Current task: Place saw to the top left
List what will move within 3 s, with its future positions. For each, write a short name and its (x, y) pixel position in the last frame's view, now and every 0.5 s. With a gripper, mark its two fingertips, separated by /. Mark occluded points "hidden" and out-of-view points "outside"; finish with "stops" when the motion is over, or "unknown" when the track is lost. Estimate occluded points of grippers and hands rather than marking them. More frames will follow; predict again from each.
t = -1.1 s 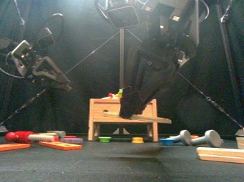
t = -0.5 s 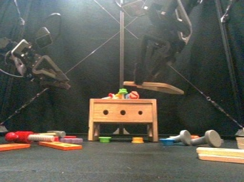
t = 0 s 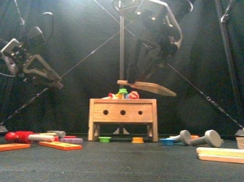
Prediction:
wooden toy saw: (148, 87) (111, 86) (78, 85) (71, 92) (73, 104) (70, 113) (65, 134)
left gripper: (62, 81)/(61, 87) (57, 79)/(55, 85) (54, 78)/(50, 83) (54, 75)/(50, 80) (54, 71)/(50, 76) stops
right gripper: (131, 83)/(135, 81) (94, 82)/(98, 79) (62, 81)/(67, 80) (56, 90)/(61, 88) (59, 103)/(64, 101) (57, 107)/(63, 105) (56, 110)/(66, 109)

